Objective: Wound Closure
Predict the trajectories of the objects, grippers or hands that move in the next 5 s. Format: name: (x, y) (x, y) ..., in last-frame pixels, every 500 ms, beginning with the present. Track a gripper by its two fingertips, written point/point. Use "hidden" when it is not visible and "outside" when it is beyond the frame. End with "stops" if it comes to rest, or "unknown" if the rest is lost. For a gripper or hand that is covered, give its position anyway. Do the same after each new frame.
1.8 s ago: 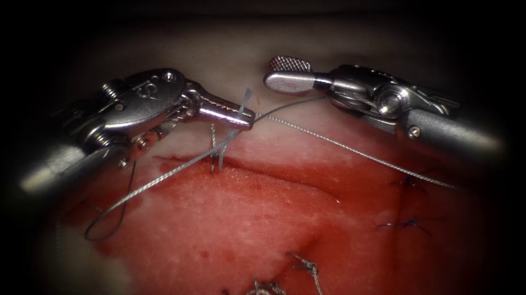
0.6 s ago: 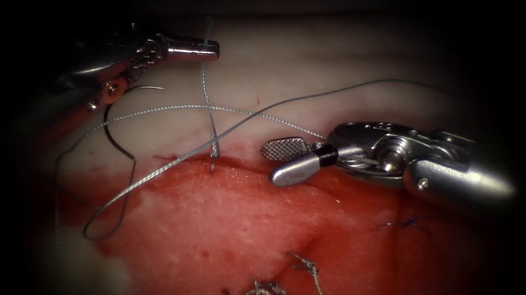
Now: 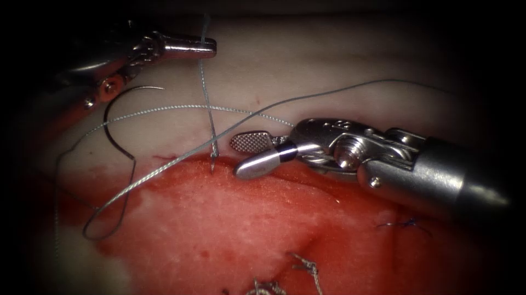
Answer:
short suture tail: (204, 69) (204, 69) (204, 69) (205, 70) (205, 69) (203, 68) (197, 63) (188, 54) (196, 58) (204, 63) (204, 63)
left gripper: (215, 43)/(215, 52) (215, 43)/(215, 52) (216, 44)/(215, 53) (218, 45)/(217, 54) (218, 45)/(217, 54) (218, 44)/(217, 53) (217, 41)/(217, 50) (216, 36)/(218, 43) (215, 21)/(207, 70) (168, 11)/(165, 59) outside
right gripper: (231, 142)/(236, 172) (208, 134)/(207, 166) (197, 131)/(194, 162) (180, 128)/(174, 159) (171, 126)/(165, 150) (166, 126)/(163, 137) (177, 130)/(176, 142) (200, 135)/(197, 158) (209, 138)/(205, 164) (217, 133)/(214, 159) (229, 131)/(227, 155)

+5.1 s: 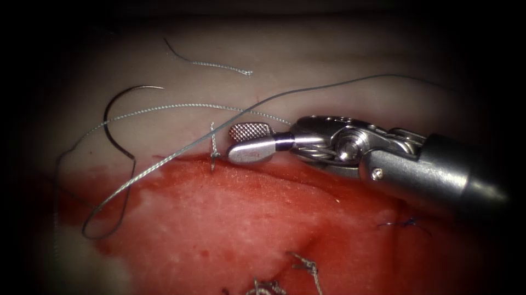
curved suture needle: (120, 113) (120, 113) (120, 113) (102, 108) (100, 107) (100, 107) (100, 107) (100, 107) (96, 89) (109, 81) (153, 86)
long braided suture thread: (191, 134) (191, 134) (189, 132) (189, 101) (189, 97) (189, 95) (189, 95) (188, 98) (183, 79) (187, 73) (189, 95)
left gripper: outside (140, 94)/(137, 99) (137, 103)/(135, 108) (128, 103)/(126, 107) (124, 99)/(121, 103) (120, 86)/(118, 91) (118, 96)/(115, 100) (127, 107)/(124, 112) (123, 82)/(121, 86) (137, 69)/(135, 73) (183, 70)/(182, 75)

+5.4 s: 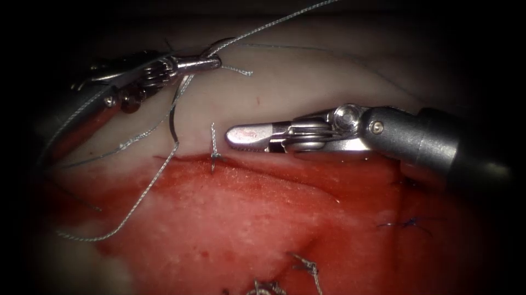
curved suture needle: (188, 81) (212, 79) (212, 82) (215, 83) (221, 84) (240, 86) (265, 81) (298, 72) (308, 81) (289, 88) (269, 95)
long braided suture thread: (175, 112) (182, 119) (186, 119) (187, 118) (187, 117) (177, 118) (184, 122) (197, 120) (210, 124) stops
left gripper: (220, 59)/(220, 65) (242, 53)/(244, 61) (247, 57)/(248, 64) (250, 55)/(251, 62) (245, 49)/(243, 59) (218, 40)/(198, 57) outside (93, 60)/(90, 88) (125, 71)/(117, 105) (180, 94)/(180, 121) (235, 117)/(242, 138)
right gripper: (228, 143)/(227, 134) (203, 140)/(200, 125) (197, 139)/(196, 123) (187, 143)/(186, 130) (186, 143)/(187, 135) (214, 135)/(214, 128) (258, 108)/(257, 106) (327, 48)/(324, 56) (345, 46)/(340, 55) (331, 55)/(326, 63) (318, 63)/(312, 70)

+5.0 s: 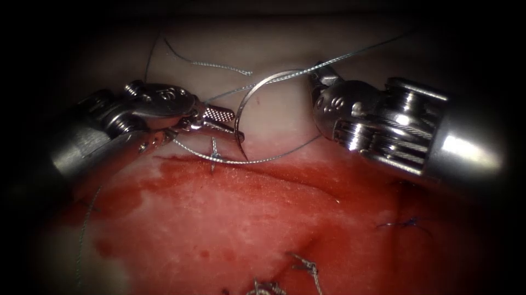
curved suture needle: (269, 95) (270, 96) (269, 96) (258, 88) (241, 74) (224, 60) (239, 67) (254, 75) (261, 84) (263, 95) (264, 96)
long braided suture thread: (209, 124) (209, 124) (209, 124) (219, 126) (235, 130) (251, 134) (259, 129) (267, 125) stops
left gripper: (235, 117)/(242, 138) (232, 120)/(238, 145) (242, 129)/(244, 144) (242, 126)/(241, 133) (229, 112)/(228, 118) (215, 98)/(215, 103) (223, 95)/(228, 102) (231, 93)/(241, 101) (235, 103)/(248, 111) (238, 122)/(250, 130) (239, 122)/(251, 130)
right gripper: (318, 63)/(312, 70) (318, 63)/(312, 70) (316, 65)/(310, 72) (309, 61)/(304, 69) (301, 54)/(298, 61) (293, 47)/(292, 54) (286, 56)/(288, 56) (280, 64)/(285, 57) (276, 72)/(280, 61) (275, 79)/(275, 66) (261, 77)/(263, 71)

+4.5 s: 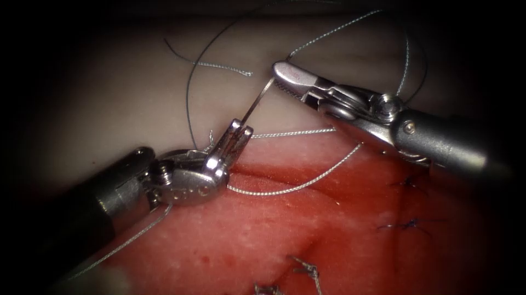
curved suture needle: (263, 95) (264, 96) (266, 97) (275, 95) (269, 100) (262, 101) (254, 102) (246, 101) (245, 106) (251, 111) (258, 111)
long braided suture thread: (271, 127) (268, 127) (269, 121) (272, 125) (271, 125) (268, 126) (265, 126) (261, 126) stops
left gripper: (238, 122)/(250, 130) (239, 122)/(251, 130) (208, 105)/(274, 148) (192, 75)/(246, 113) (219, 82)/(236, 86) (235, 96)/(242, 105) (248, 108)/(247, 120) (247, 111)/(247, 119) (249, 121)/(249, 127) (251, 126)/(251, 134) (254, 125)/(253, 135)
right gripper: (275, 79)/(275, 66) (261, 77)/(263, 71) (261, 75)/(263, 70) (272, 65)/(273, 63) (271, 55)/(267, 63) (263, 53)/(258, 63) (257, 50)/(249, 64) (263, 42)/(241, 70) (261, 49)/(240, 79) (256, 61)/(244, 81) (251, 69)/(248, 77)

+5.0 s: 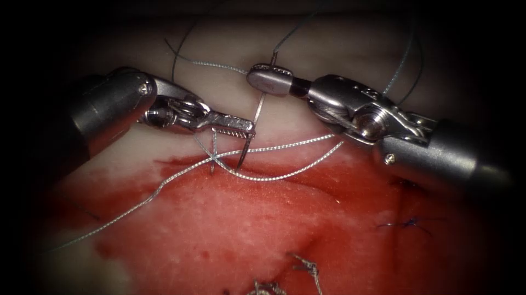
curved suture needle: (258, 111) (303, 91) (347, 71) (382, 56) (378, 60) (352, 78) (328, 93) (316, 100) (316, 99) stops
long braided suture thread: (260, 125) (257, 125) (253, 125) (247, 122) (229, 110) (191, 109) (169, 110) (167, 106) (201, 107) (225, 118) (225, 119)
left gripper: (254, 125)/(253, 135) (257, 121)/(249, 157) (260, 116)/(245, 179) (261, 114)/(244, 188) (258, 123)/(253, 149) (212, 82)/(216, 95) outside outside outside (200, 133)/(199, 174) (186, 169)/(183, 195)
right gripper: (251, 69)/(248, 77) (295, 45)/(294, 52) (339, 20)/(340, 27) (373, 1)/(376, 7) (367, 4)/(372, 11) (336, 21)/(342, 27) (309, 36)/(316, 40) (295, 43)/(302, 48) (296, 43)/(303, 48) stops

